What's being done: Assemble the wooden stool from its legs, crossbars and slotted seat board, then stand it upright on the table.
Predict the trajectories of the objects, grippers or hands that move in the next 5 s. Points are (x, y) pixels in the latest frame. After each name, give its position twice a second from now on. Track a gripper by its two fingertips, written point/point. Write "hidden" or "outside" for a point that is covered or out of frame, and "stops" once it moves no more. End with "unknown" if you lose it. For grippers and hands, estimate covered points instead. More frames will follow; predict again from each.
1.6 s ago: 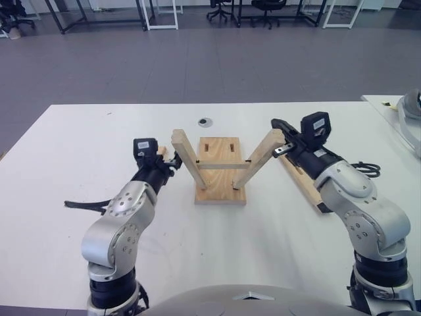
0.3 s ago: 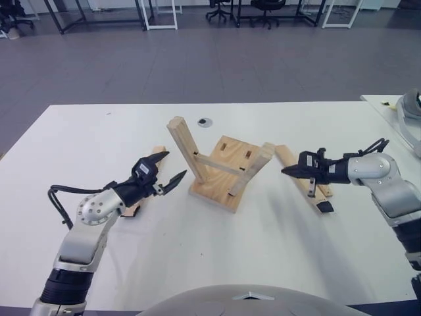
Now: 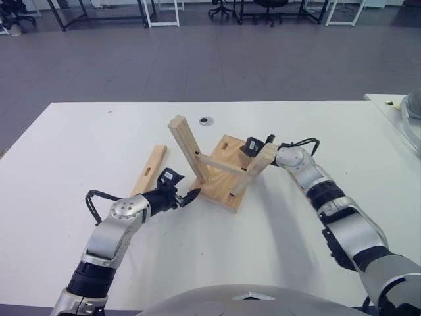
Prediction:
wooden stool seat with two legs and crossbar: (221, 168) (212, 163) (203, 158) (205, 155) (207, 157) (213, 161) (220, 162) stops
short wooden crossbar: hidden hidden (317, 176) (319, 178) (319, 178) (319, 178) (318, 178) (317, 177) (317, 178) (314, 141) (308, 79)
left gripper: (184, 176)/(201, 189) (173, 165)/(189, 179) (162, 154)/(178, 169) (165, 161)/(179, 174) (169, 168)/(183, 184) (177, 168)/(190, 185) (180, 159)/(194, 173) (156, 150)/(176, 156) (138, 156)/(161, 156) (145, 135)/(169, 135) (162, 86)/(186, 86)
right gripper: (242, 153)/(247, 146) (254, 145)/(258, 139) (265, 137)/(268, 132) (261, 165)/(263, 162) (260, 167)/(261, 165) (258, 169)/(260, 166) (254, 177)/(256, 175) (288, 167)/(295, 164) (312, 164)/(325, 160) (307, 134)/(322, 128) (299, 81)/(315, 75)

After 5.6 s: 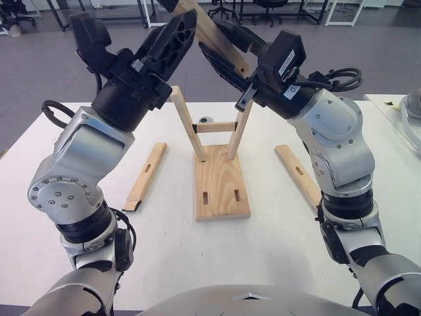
short wooden crossbar: (207, 34) (196, 39) (161, 94) (125, 149) (129, 152) (133, 156) (137, 158) (136, 157) (135, 156) (135, 133) (135, 22)
slotted wooden leg: (145, 176) (145, 176) (145, 176) (145, 176) (146, 177) (146, 177) (146, 177) (146, 176) (146, 175) (147, 153) (153, 47)
left gripper: (183, 14)/(195, 9) (167, 0)/(180, 0) (138, 65)/(149, 67) (110, 130)/(118, 134) (116, 135)/(124, 138) (123, 140)/(130, 143) (128, 147)/(136, 149) (129, 161)/(140, 162) (131, 175)/(145, 176) (132, 167)/(150, 169) (131, 68)/(158, 79)
right gripper: (199, 42)/(214, 19) (191, 53)/(205, 30) (231, 61)/(253, 41) (270, 70)/(300, 53) (270, 73)/(299, 56) (269, 76)/(298, 60) (268, 79)/(296, 63) (266, 79)/(294, 63) (264, 79)/(292, 63) (254, 68)/(281, 54) (215, 11)/(233, 9)

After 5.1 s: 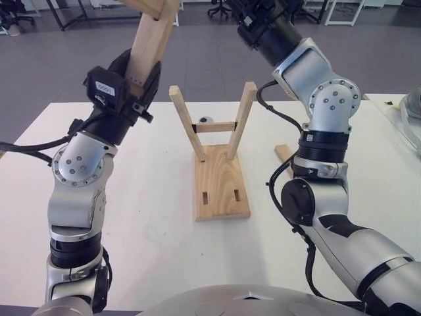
wooden stool seat with two legs and crossbar: (218, 161) (218, 161) (218, 161) (218, 161) (218, 162) (227, 160) (255, 150) stops
short wooden crossbar: (135, 0) (162, 7) (168, 18) (198, 52) (245, 151) (251, 159) (263, 159) (267, 161) stops
slotted wooden leg: (155, 26) (187, 33) (197, 41) (229, 72) (274, 157) (282, 159) (298, 150) (303, 150) stops
left gripper: (130, 49)/(160, 61) (160, 56)/(188, 70) (166, 66)/(193, 82) (149, 93)/(175, 108) (96, 132)/(130, 135) (94, 131)/(129, 134) (97, 126)/(132, 130) (104, 125)/(138, 130) (108, 122)/(141, 129) (110, 121)/(144, 127) (117, 117)/(150, 124)
right gripper: (207, 0)/(224, 0) (217, 0)/(230, 0) (228, 0)/(242, 0) (265, 24)/(279, 24) (296, 122)/(307, 123) (299, 127)/(311, 128) (303, 123)/(321, 125) (303, 131)/(325, 133) (313, 108)/(339, 112) (333, 89)/(354, 87) (323, 143)/(341, 138)

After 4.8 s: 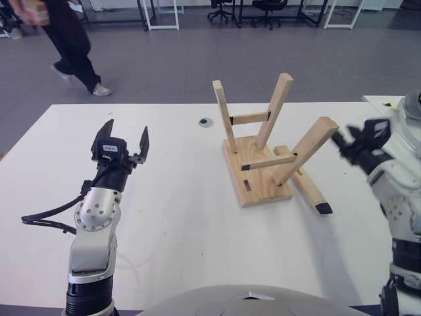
wooden stool seat with two legs and crossbar: (254, 149) (254, 149) (253, 149) (254, 148) (254, 148) (254, 148) (254, 148) (253, 148) (247, 150) (241, 149) (240, 149)
short wooden crossbar: (268, 162) (268, 162) (268, 162) (268, 162) (268, 162) (268, 162) (268, 162) (267, 162) (250, 163) (234, 162) (231, 160)
slotted wooden leg: (305, 150) (305, 150) (305, 150) (307, 149) (307, 149) (307, 149) (306, 149) (305, 149) (289, 155) (272, 158) (269, 158)
slotted wooden leg: (303, 179) (304, 178) (304, 178) hidden hidden (272, 1) (245, 3) (170, 52) (176, 142) (185, 151) (192, 150)
left gripper: (113, 119)/(147, 126) (123, 114)/(155, 122) (131, 109)/(162, 119) outside outside outside outside outside (145, 114)/(156, 110) (158, 125)/(170, 120) (173, 122)/(186, 118)
right gripper: (330, 132)/(348, 126) (312, 161)/(330, 155) (313, 147)/(331, 143) (358, 0)/(379, 0) (290, 0)/(317, 0) (247, 0)/(278, 0) (260, 3)/(294, 0) (324, 58)/(356, 40) (284, 167)/(296, 145) (265, 179)/(274, 159) (265, 176)/(274, 156)

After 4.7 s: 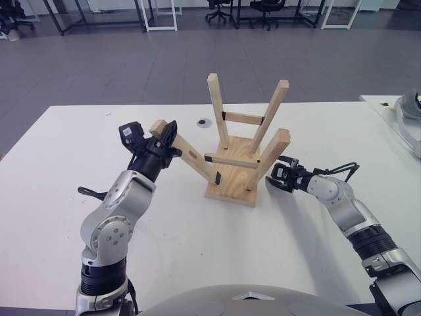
wooden stool seat with two legs and crossbar: (240, 149) (240, 149) (237, 148) (232, 143) (231, 140) (227, 139) (226, 139) (227, 139) (228, 140) (224, 140) (224, 151)
short wooden crossbar: (231, 161) (231, 159) (231, 156) (229, 151) (231, 148) (225, 147) (223, 146) (223, 147) (224, 147) (218, 147) (189, 156)
slotted wooden leg: (269, 158) (269, 158) (267, 156) (263, 147) (264, 143) (258, 144) (255, 144) (256, 145) (257, 145) (251, 146) (213, 166)
slotted wooden leg: (186, 152) (197, 149) (202, 145) (201, 143) (203, 141) (196, 138) (192, 137) (193, 137) (193, 137) (188, 137) (168, 136)
left gripper: (162, 125)/(176, 120) (181, 121)/(193, 116) (191, 116)/(203, 112) (188, 113)/(200, 110) (190, 111)/(201, 109) (167, 96)/(189, 94) (137, 87)/(166, 85) (107, 84)/(136, 83) (78, 82)/(107, 81) (172, 157)/(187, 163) (170, 155)/(179, 168)
right gripper: (265, 176)/(274, 157) (264, 175)/(274, 156) (271, 156)/(286, 136) (226, 63)/(254, 26) (209, 120)/(226, 92) (213, 100)/(234, 72) (236, 82)/(260, 58) (268, 86)/(294, 71) (301, 90)/(328, 84) (243, 172)/(253, 155) (214, 201)/(218, 178)

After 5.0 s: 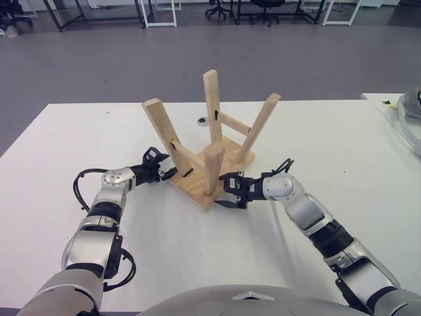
wooden stool seat with two legs and crossbar: (224, 151) (228, 157) (225, 157) (220, 172) (227, 171) (233, 171) (232, 171) (228, 175) (233, 174) (233, 173) (234, 168)
short wooden crossbar: (189, 156) (184, 159) (176, 151) (170, 158) (175, 159) (185, 158) (183, 159) (181, 159) (185, 159) (185, 156) (186, 142)
slotted wooden leg: (213, 166) (204, 175) (188, 171) (255, 174) (263, 170) (272, 169) (270, 170) (264, 179) (270, 176) (269, 171) (264, 147)
slotted wooden leg: (168, 136) (168, 138) (164, 135) (169, 135) (173, 137) (181, 137) (180, 137) (182, 136) (184, 137) (185, 137) (190, 136)
left gripper: (170, 155)/(179, 168) (136, 158)/(153, 169) (153, 180)/(172, 190) (137, 186)/(155, 196) (152, 194)/(169, 206) (159, 190)/(177, 202) (156, 197)/(174, 208) (151, 197)/(168, 207) (151, 196)/(169, 207) (156, 194)/(173, 206) (149, 185)/(165, 198)
right gripper: (214, 201)/(218, 178) (265, 189)/(274, 170) (251, 163)/(263, 149) (255, 188)/(266, 168) (256, 202)/(262, 180) (248, 198)/(258, 176) (258, 192)/(270, 173) (262, 199)/(271, 179) (268, 199)/(277, 179) (268, 203)/(275, 182) (272, 205)/(276, 182)

